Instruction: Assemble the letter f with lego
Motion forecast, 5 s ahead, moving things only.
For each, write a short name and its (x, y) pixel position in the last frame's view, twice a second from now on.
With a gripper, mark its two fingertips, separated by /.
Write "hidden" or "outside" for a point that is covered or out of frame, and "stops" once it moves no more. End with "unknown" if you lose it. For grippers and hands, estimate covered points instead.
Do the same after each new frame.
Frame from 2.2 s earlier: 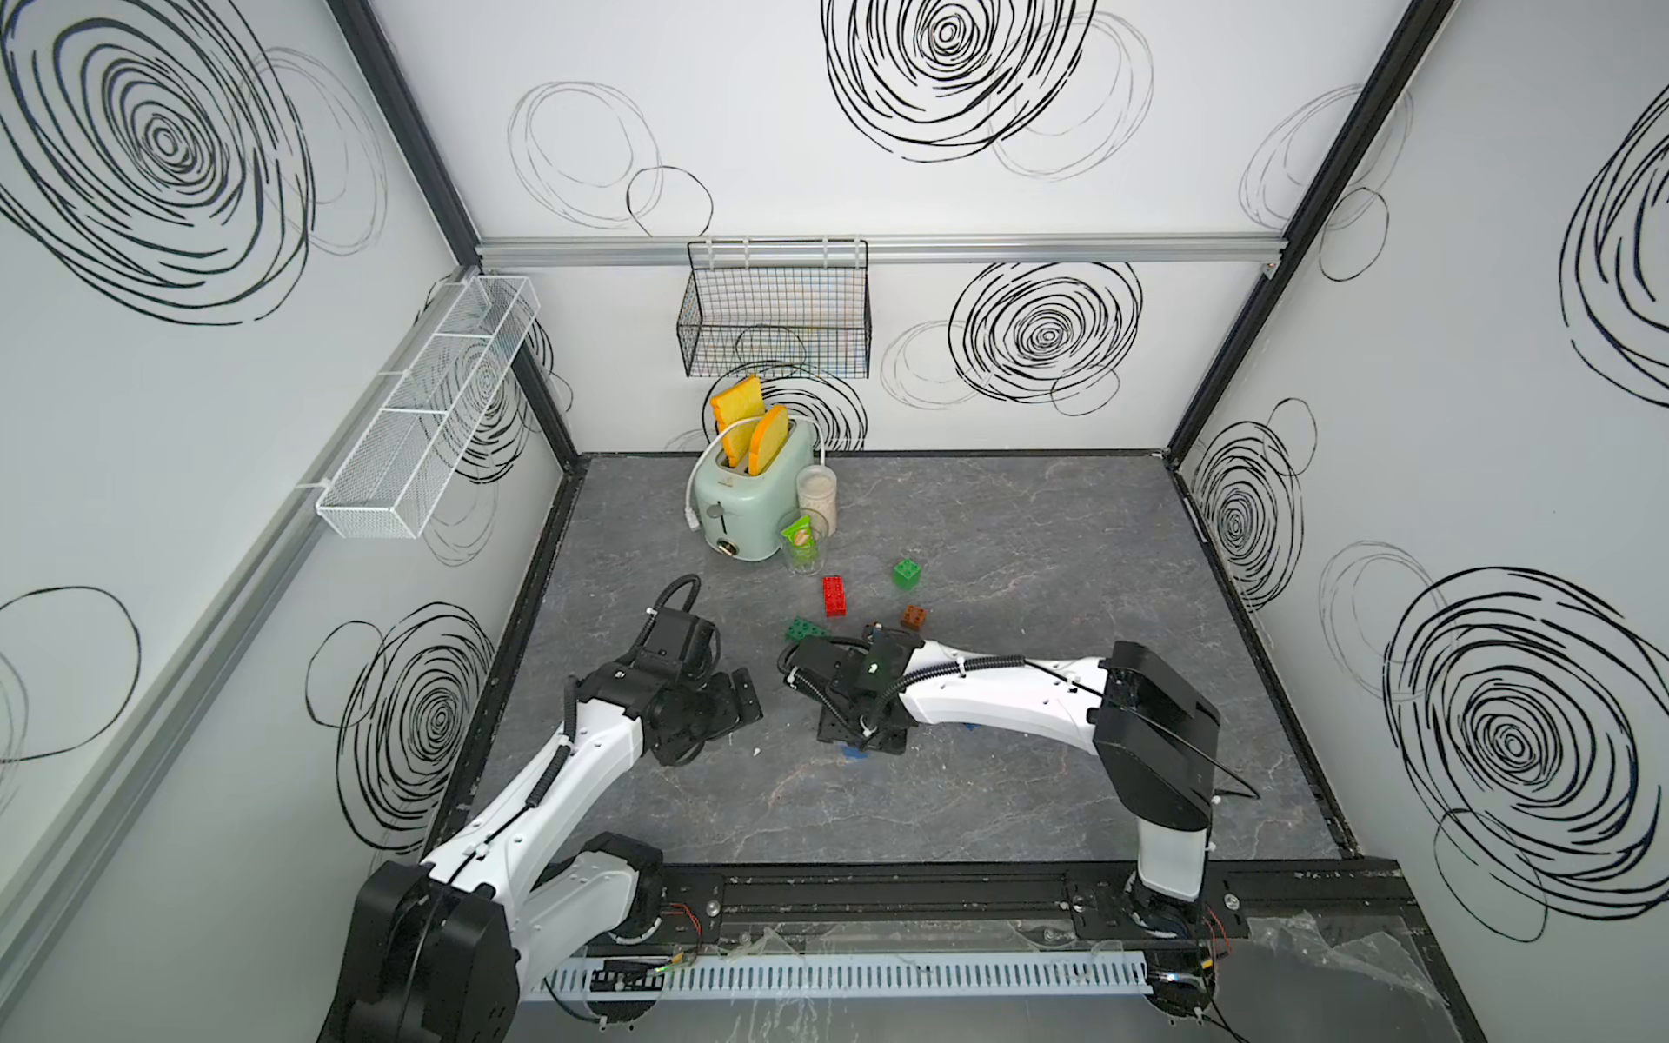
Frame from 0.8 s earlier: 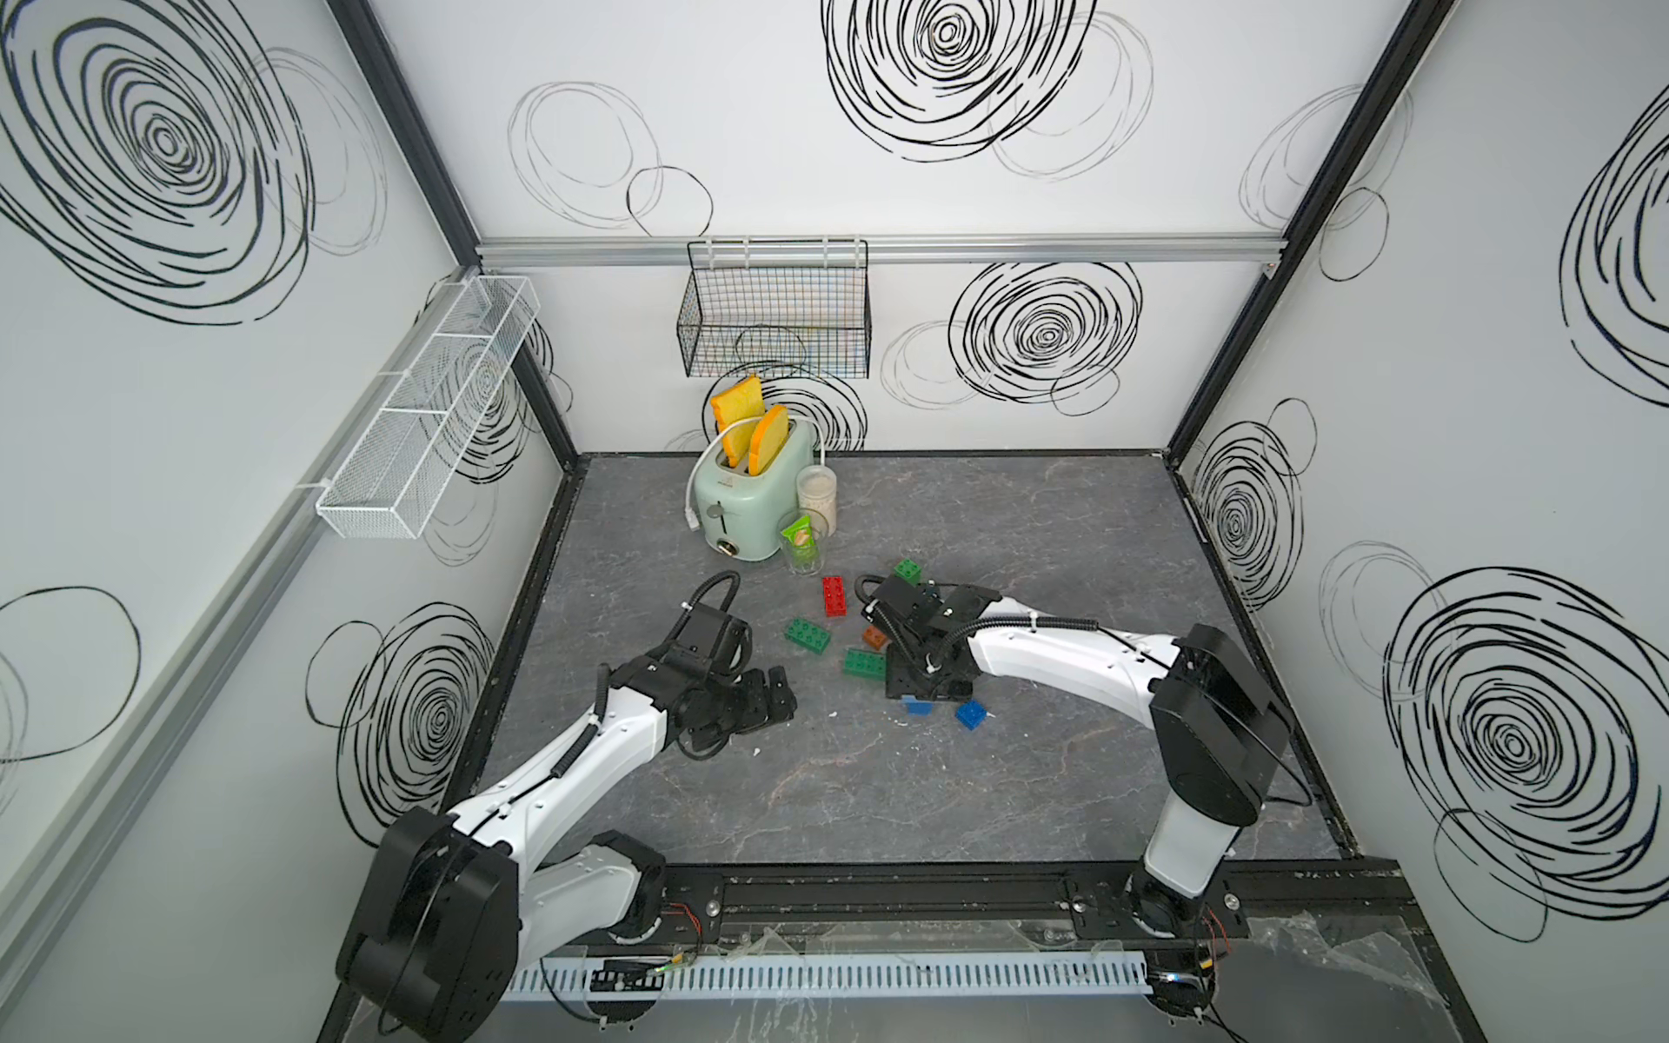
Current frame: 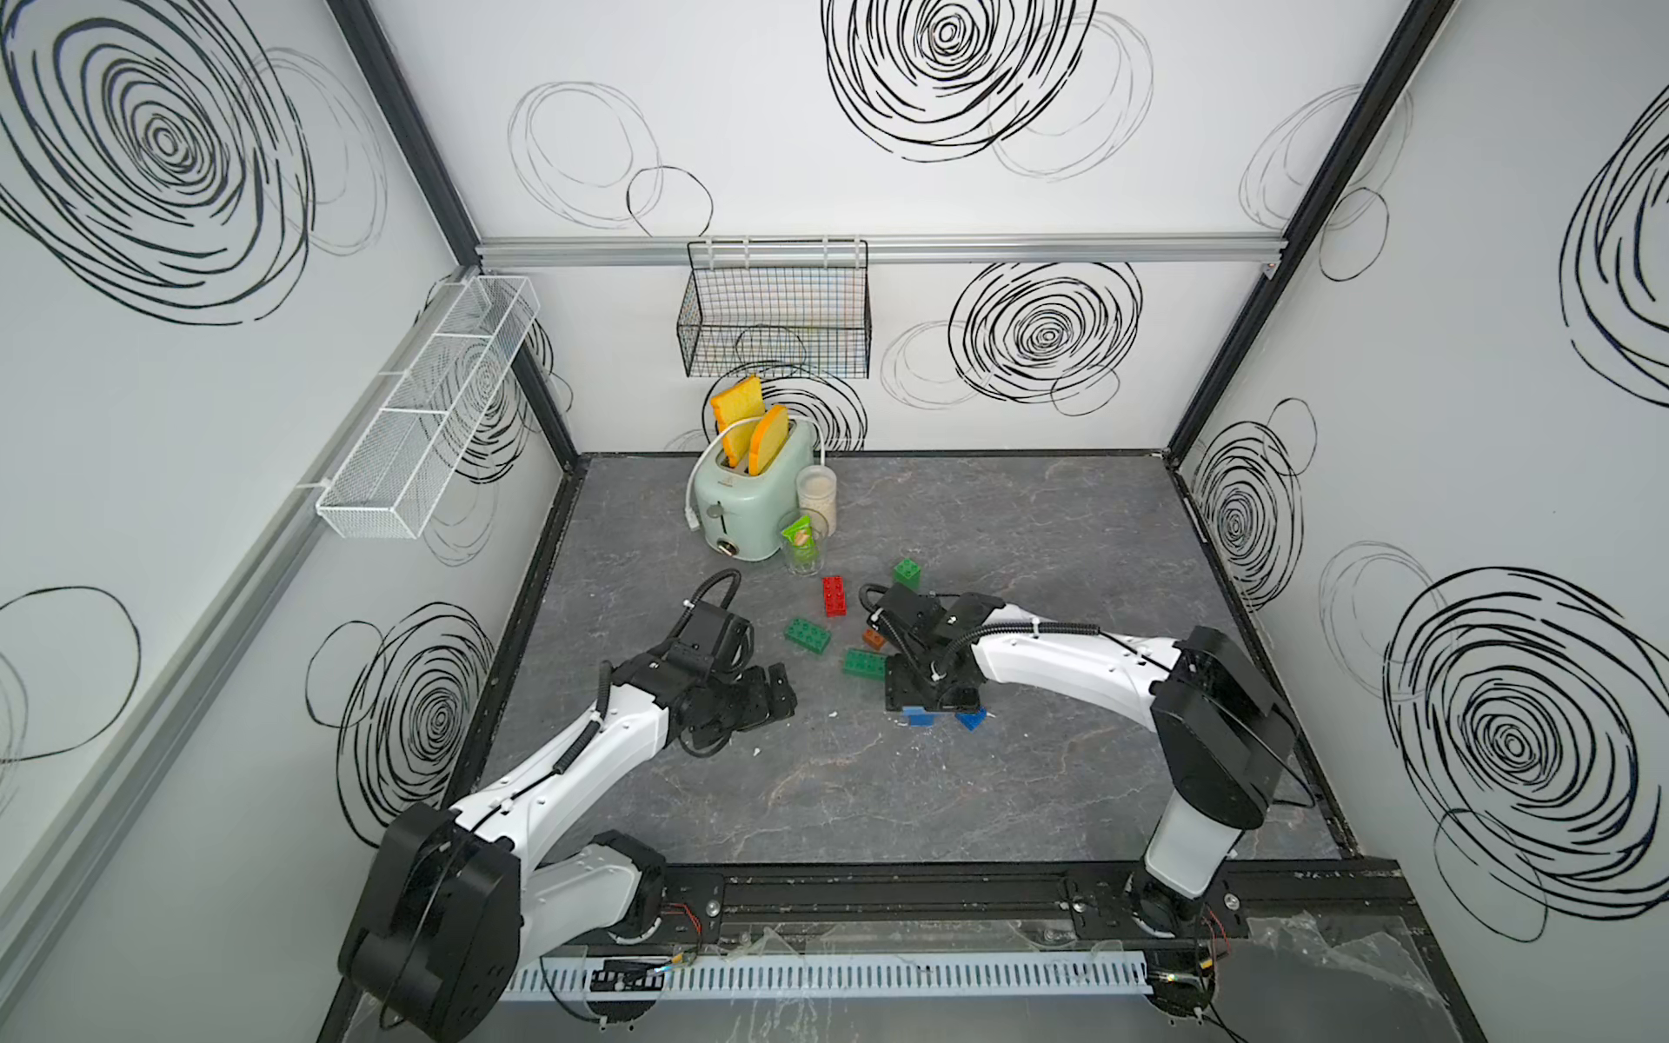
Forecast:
left gripper: (793, 712)/(782, 670) (794, 713)/(786, 672) (799, 717)/(791, 674) (801, 715)/(793, 672) (797, 708)/(788, 666) (794, 705)/(783, 663) (791, 702)/(778, 660) (785, 699)/(772, 657) (792, 697)/(776, 657) (809, 702)/(786, 666) (833, 712)/(807, 678)
right gripper: (913, 709)/(915, 686) (927, 659)/(930, 625) (942, 648)/(943, 608) (953, 679)/(950, 638) (955, 680)/(952, 642) (955, 678)/(952, 643) (955, 676)/(952, 644) (962, 675)/(962, 652) (965, 675)/(965, 654) (956, 666)/(956, 646) (935, 678)/(935, 657)

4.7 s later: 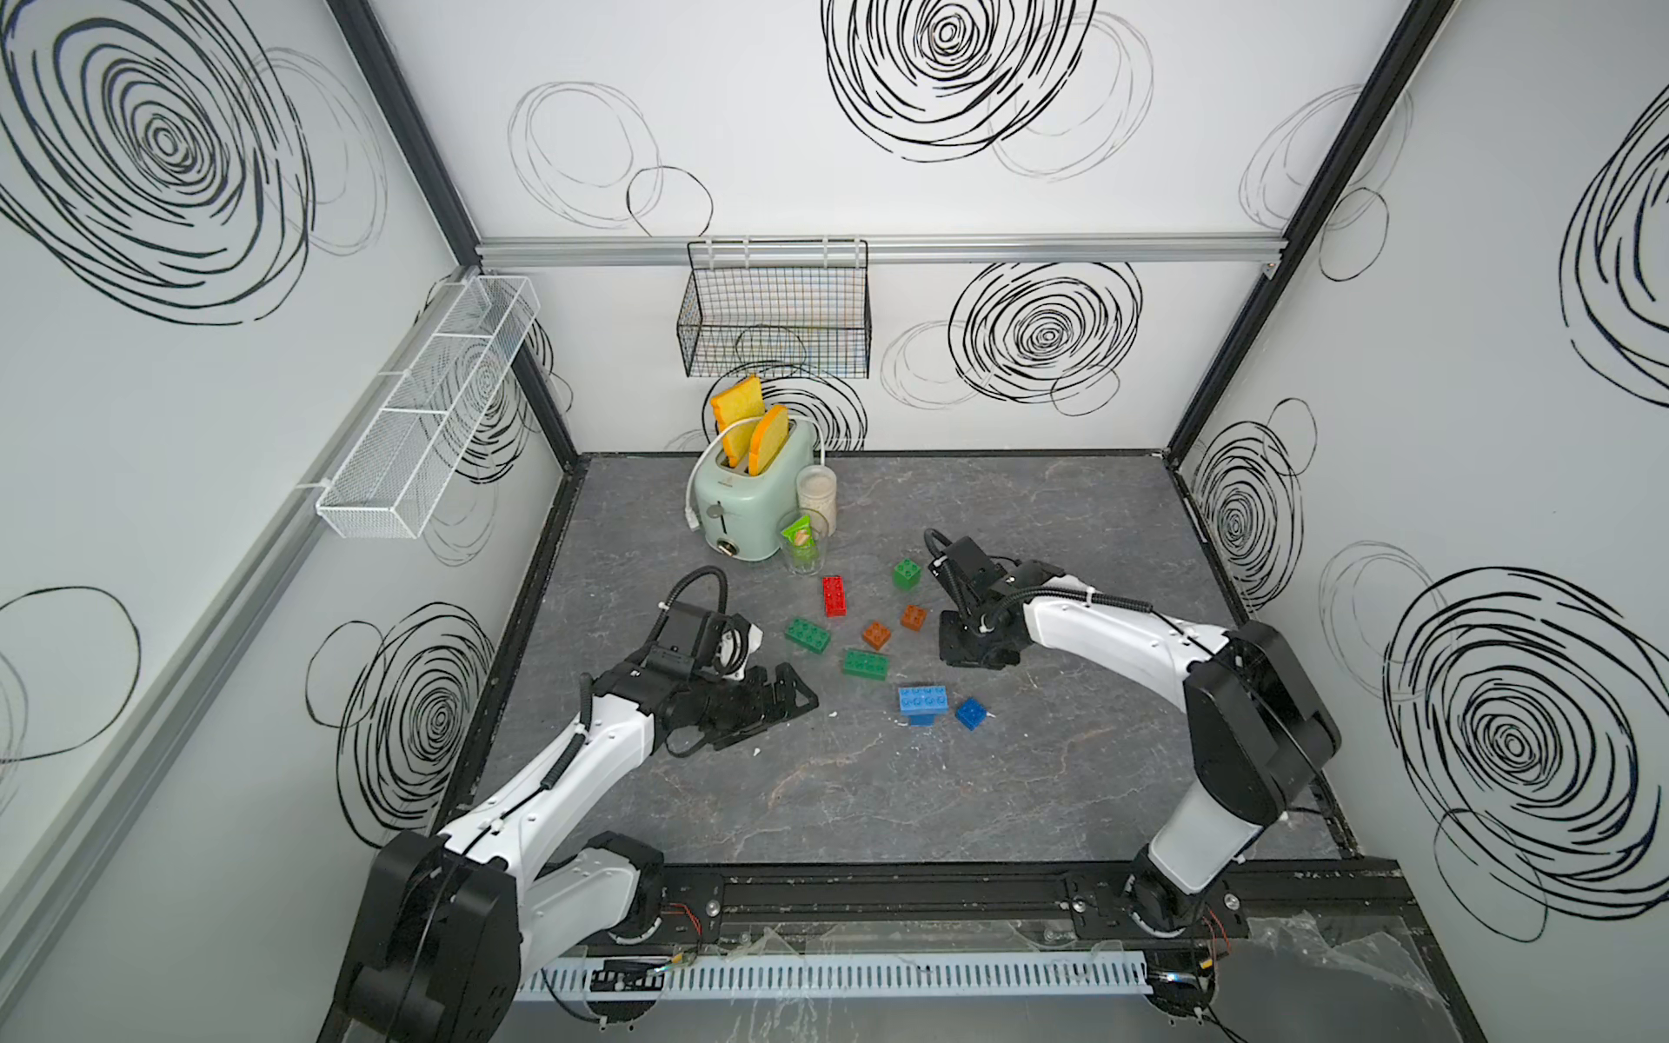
left gripper: (816, 704)/(790, 670) (845, 717)/(819, 683) (871, 712)/(845, 681) (891, 702)/(863, 675) (899, 704)/(873, 678) (902, 705)/(876, 679) (902, 707)/(876, 681) (902, 707)/(876, 681) (891, 694)/(865, 668) (858, 687)/(832, 659) (844, 694)/(818, 663)
right gripper: (952, 662)/(952, 641) (923, 688)/(923, 668) (921, 694)/(921, 673) stops

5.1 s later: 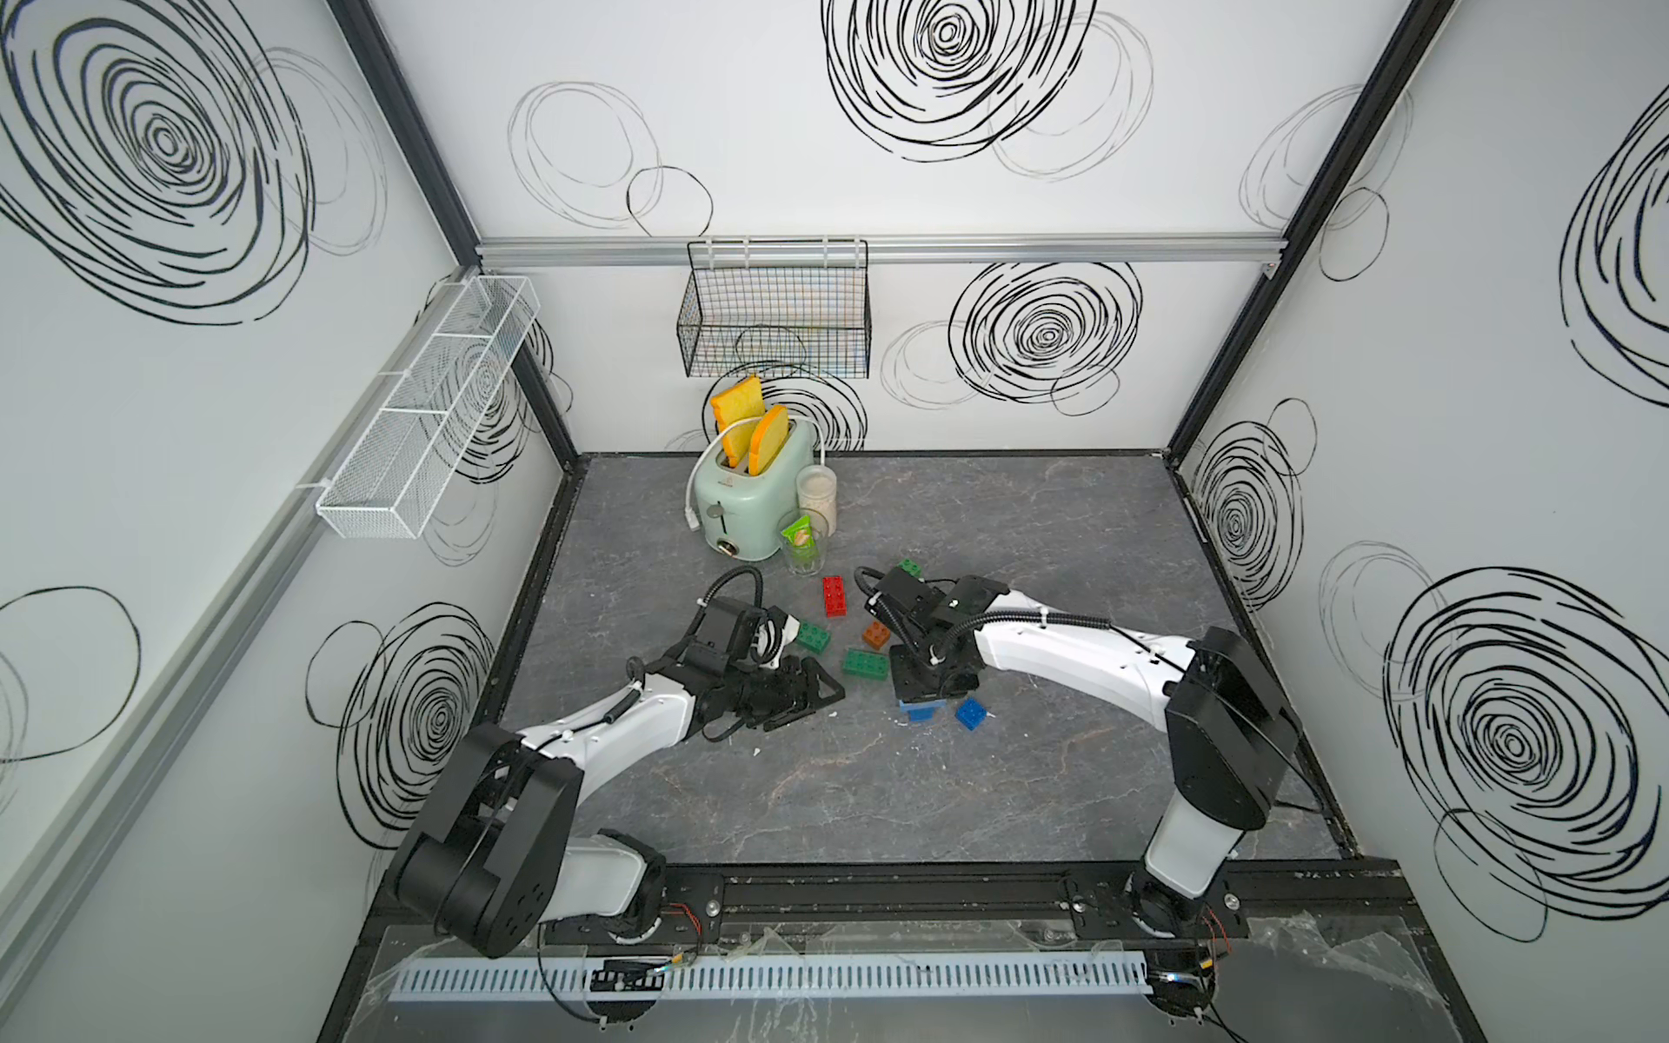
left gripper: (842, 696)/(816, 665) (842, 696)/(816, 665) (843, 698)/(817, 666) (840, 701)/(814, 668) (840, 700)/(814, 666) (838, 701)/(812, 667) (833, 703)/(807, 669) (828, 701)/(802, 668) (827, 701)/(801, 668) (858, 699)/(832, 669) (892, 695)/(866, 669)
right gripper: (910, 699)/(910, 675) (905, 691)/(902, 660) (950, 695)/(949, 654) (982, 735)/(984, 696) (983, 718)/(986, 683) (988, 693)/(990, 659) (975, 694)/(973, 659) (966, 691)/(963, 665) (968, 691)/(965, 670) (961, 662)/(958, 641) (945, 649)/(942, 628)

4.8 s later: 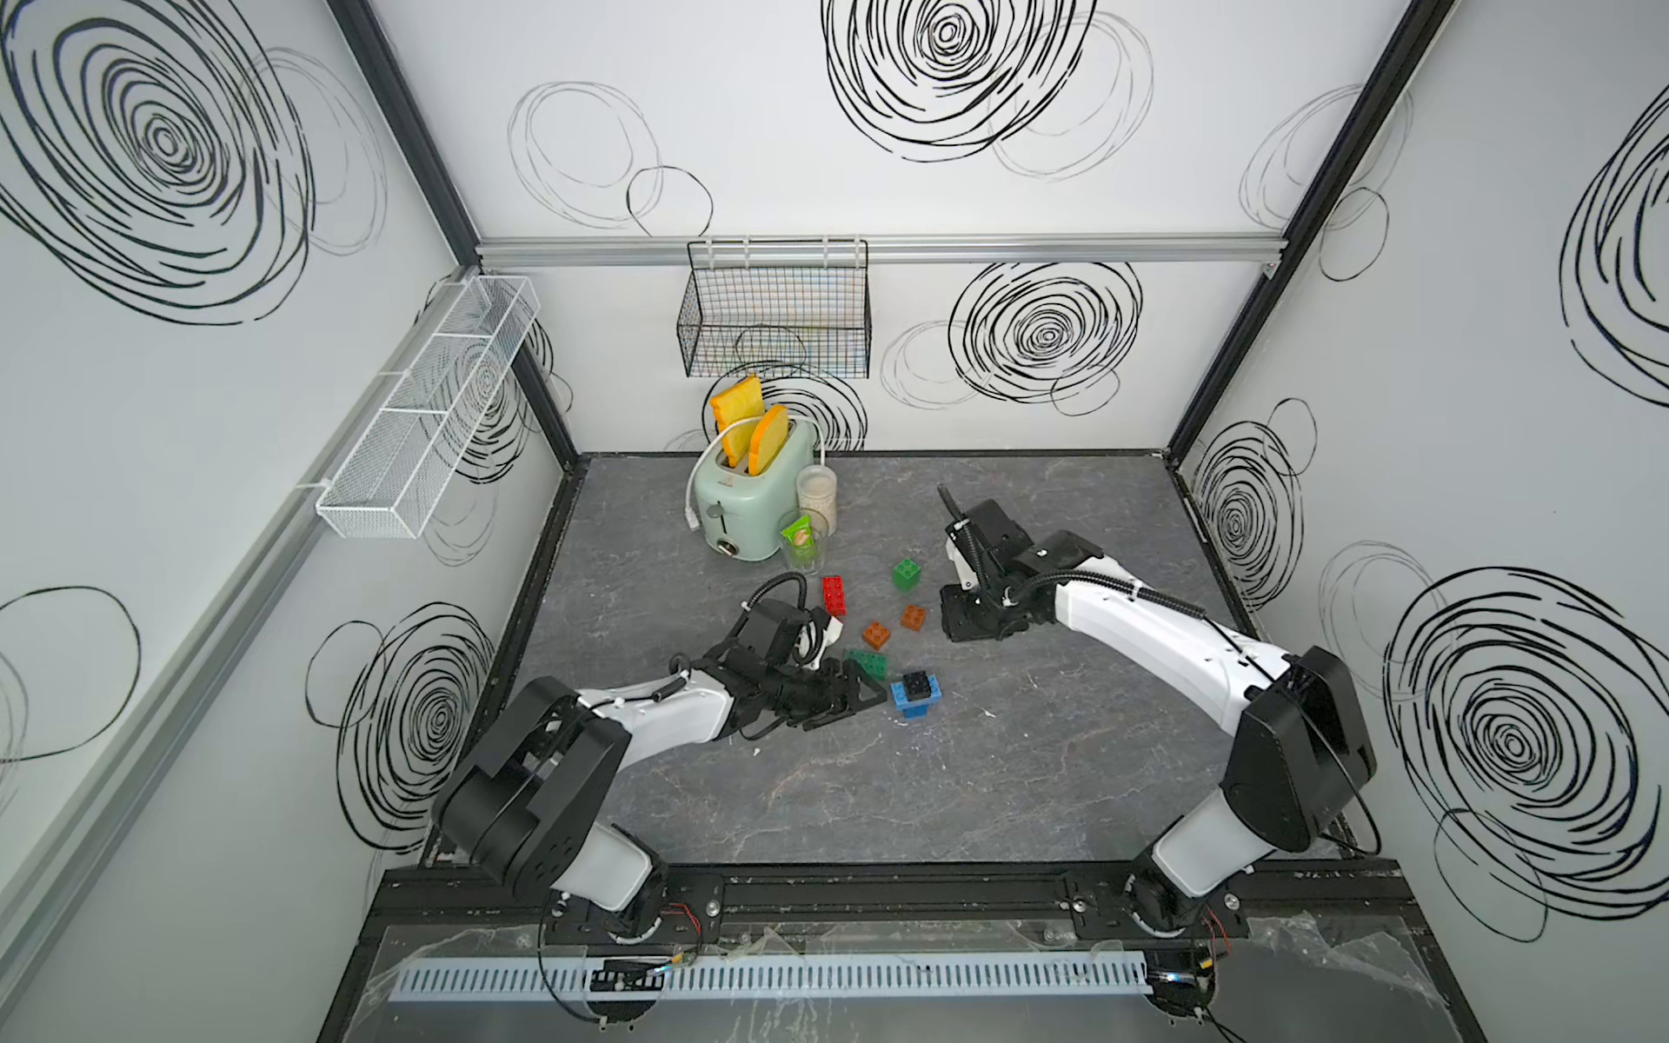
left gripper: (887, 696)/(861, 670) (898, 695)/(872, 669) (905, 694)/(879, 668) (905, 694)/(879, 668) (905, 694)/(879, 668) (905, 694)/(879, 668) (904, 694)/(879, 668) (900, 693)/(876, 666) (884, 667)/(859, 639) (850, 661)/(825, 630) (834, 686)/(811, 654)
right gripper: (955, 636)/(952, 615) (934, 663)/(930, 642) (920, 683)/(915, 662) (918, 689)/(913, 668) stops

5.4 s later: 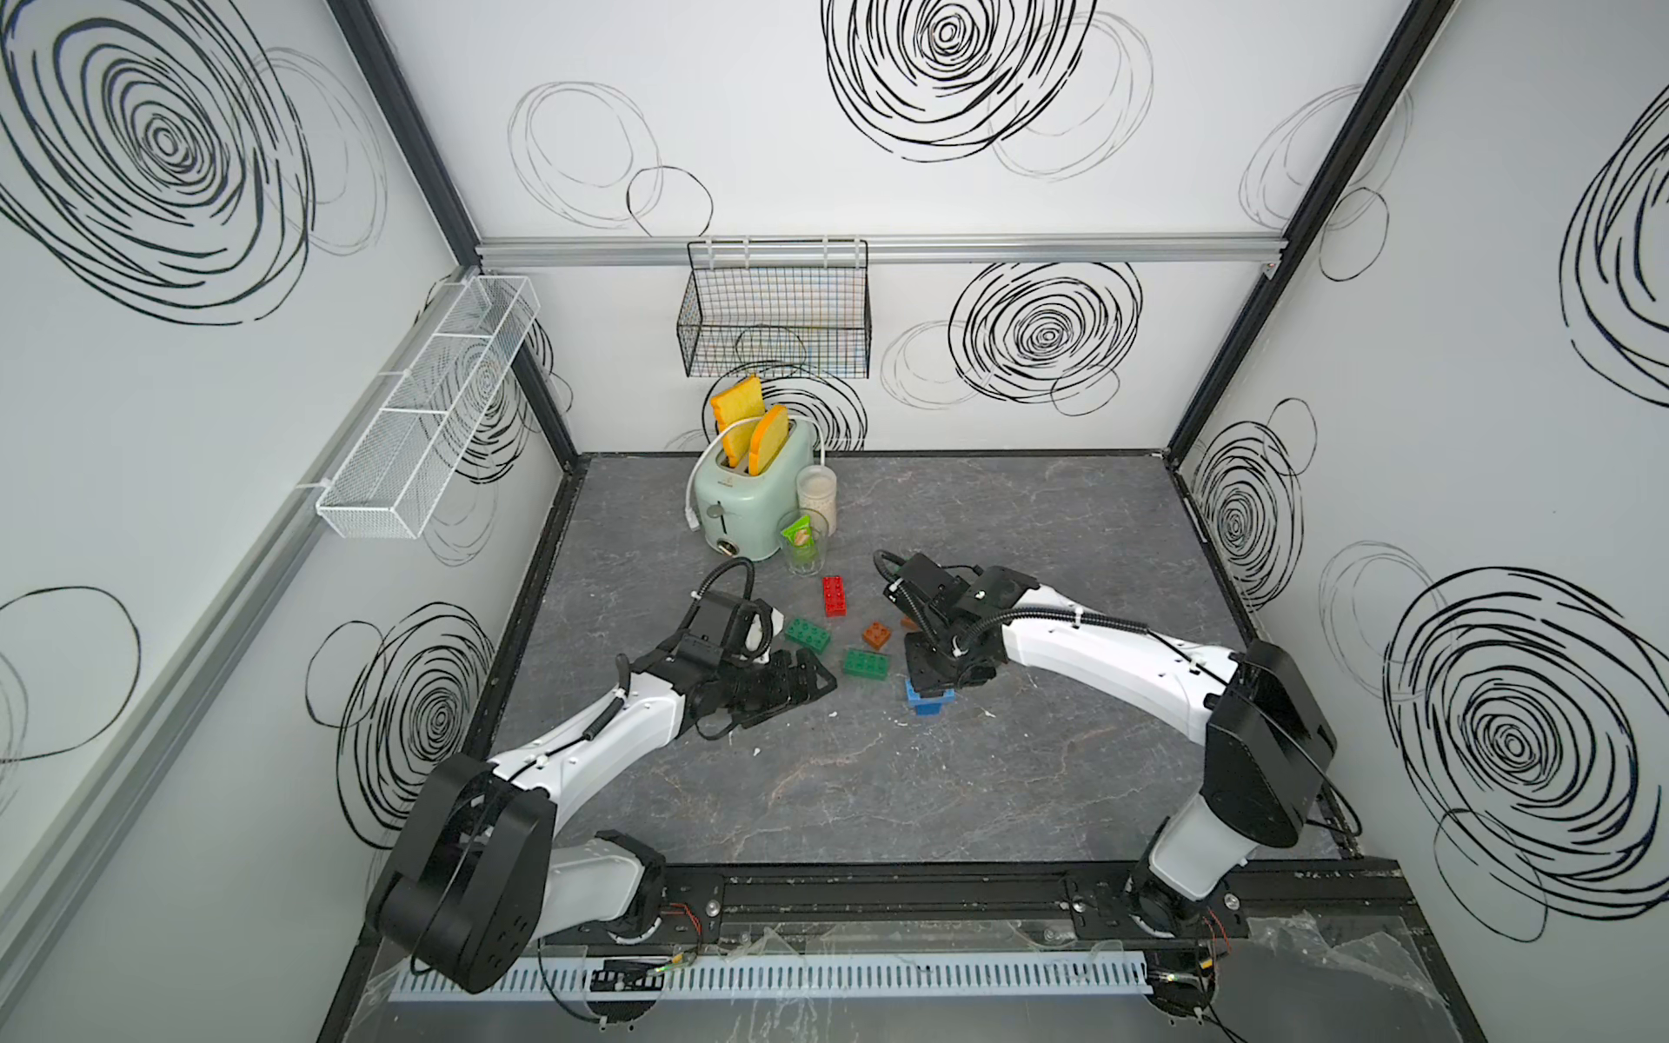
long red lego brick: (834, 595) (834, 595) (834, 595) (834, 595) hidden hidden hidden hidden hidden (1016, 668) (1006, 667)
left gripper: (834, 686)/(811, 654) (831, 686)/(807, 653) (832, 665)/(808, 631) (803, 629)/(775, 599) (785, 618)/(754, 589) (777, 628)/(746, 599) (775, 637)/(744, 606) (776, 650)/(749, 619) (806, 671)/(781, 639) (840, 691)/(816, 657) (839, 694)/(816, 660)
right gripper: (923, 691)/(918, 662) (912, 627)/(911, 591) (897, 610)/(894, 574) (846, 598)/(843, 563) (824, 600)/(821, 568) (830, 613)/(825, 585) (836, 613)/(830, 587) (881, 586)/(876, 560) (948, 620)/(946, 593) (1007, 672)/(1008, 642) (991, 667)/(997, 630)

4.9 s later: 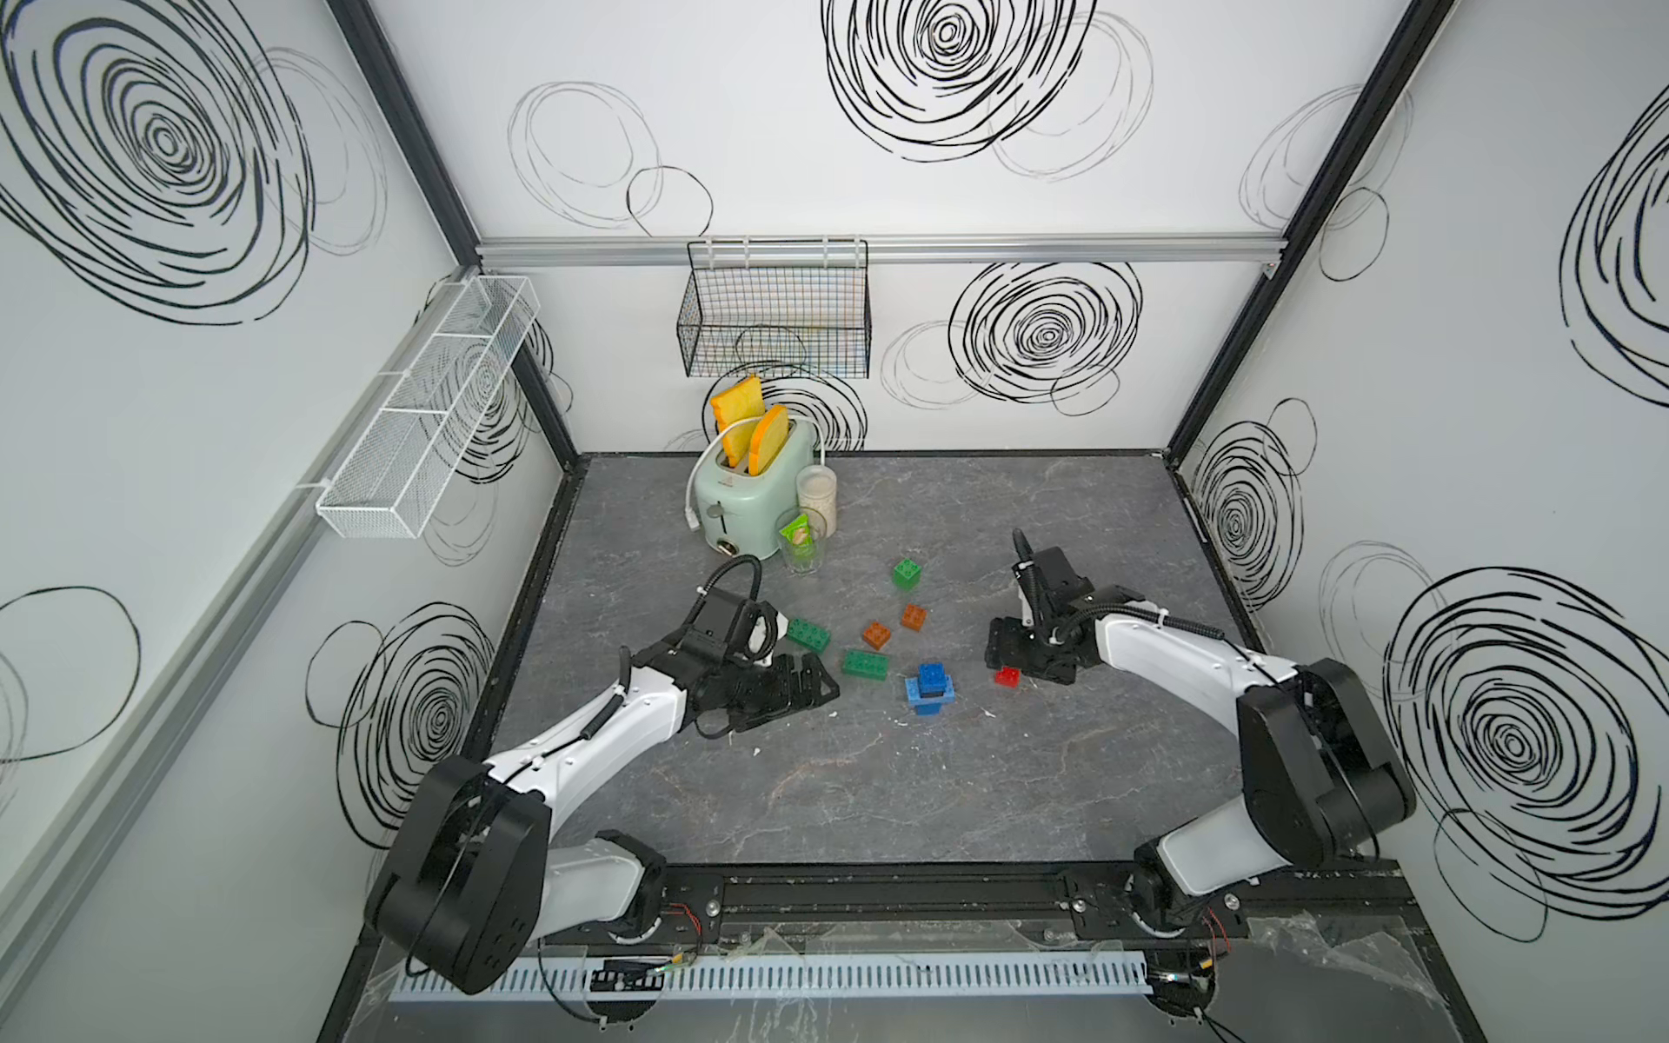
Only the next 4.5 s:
left gripper: (840, 694)/(816, 660) (838, 694)/(814, 660) (836, 694)/(812, 660) (833, 695)/(809, 660) (824, 697)/(800, 661) (820, 694)/(796, 660) (825, 692)/(802, 658) (837, 693)/(812, 659) (870, 694)/(843, 663) (905, 697)/(876, 668)
right gripper: (994, 668)/(999, 631) (975, 660)/(985, 624) (956, 653)/(971, 618) (946, 642)/(964, 609) (961, 636)/(973, 602) (964, 648)/(969, 612) (970, 651)/(969, 621) (976, 652)/(973, 629) (969, 635)/(966, 614) (948, 645)/(947, 624)

